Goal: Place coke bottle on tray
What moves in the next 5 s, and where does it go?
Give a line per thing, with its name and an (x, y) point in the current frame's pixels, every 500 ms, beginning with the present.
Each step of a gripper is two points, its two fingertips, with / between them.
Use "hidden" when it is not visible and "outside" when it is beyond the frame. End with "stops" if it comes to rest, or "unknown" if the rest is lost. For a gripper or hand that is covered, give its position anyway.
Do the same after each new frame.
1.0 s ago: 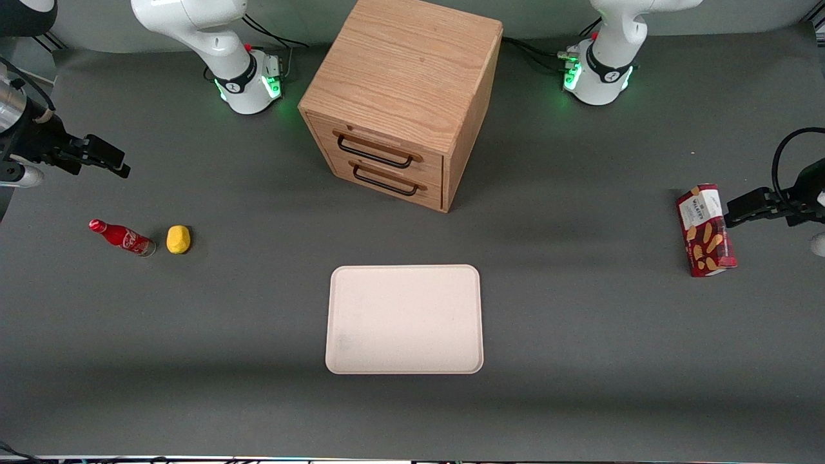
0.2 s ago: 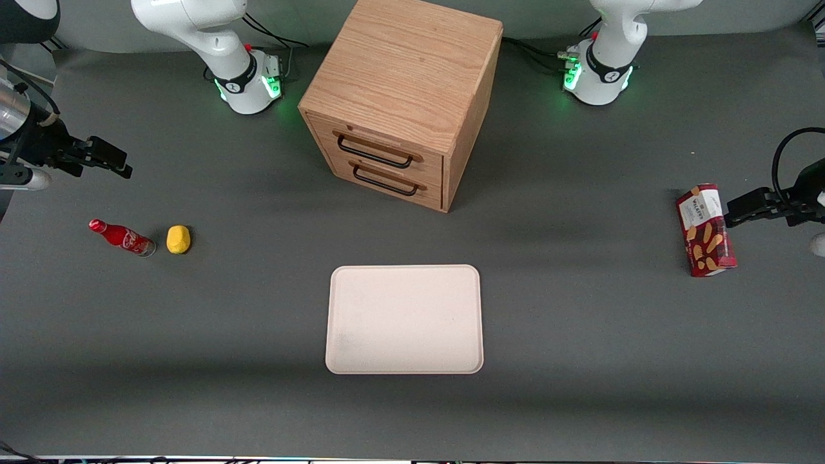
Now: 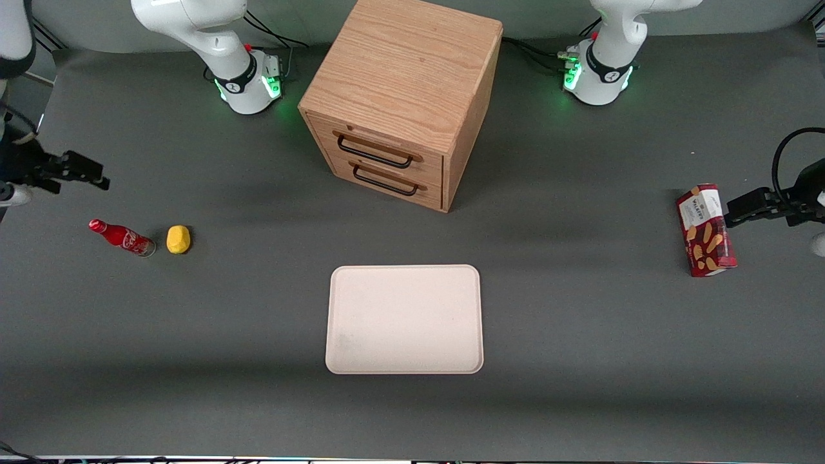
red coke bottle: (124, 238) (124, 238) (124, 238) (124, 238) (123, 239) (112, 242) (93, 246) (121, 242) (202, 253) (295, 287) (343, 309)
gripper: (62, 190)/(107, 186) (46, 224)/(87, 214) (72, 231)/(110, 222) (83, 231)/(115, 223) (97, 230)/(109, 226) (89, 234)/(102, 231) (55, 238)/(70, 233) (67, 224)/(85, 219) (180, 232)/(198, 229) (282, 277)/(298, 276) (329, 301)/(342, 300)

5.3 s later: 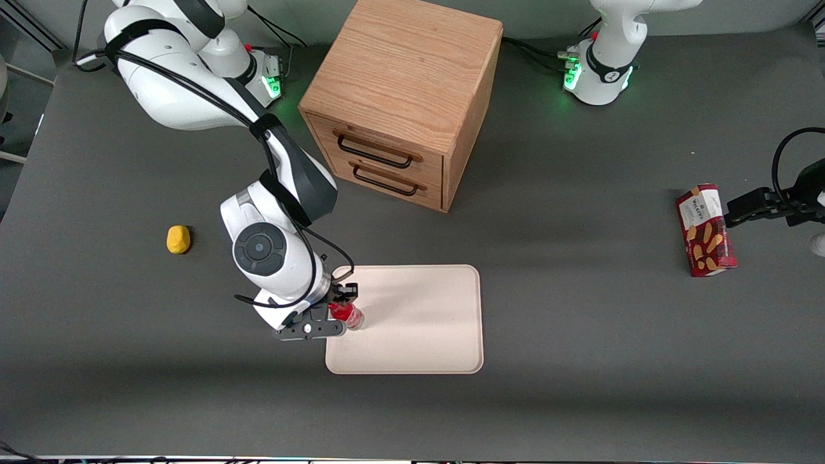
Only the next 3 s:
gripper: (329, 303)/(343, 302) (331, 308)/(344, 307) (331, 311)/(344, 309) (318, 313)/(351, 311) (291, 315)/(333, 314) (212, 291)/(255, 297) (134, 221)/(178, 228)

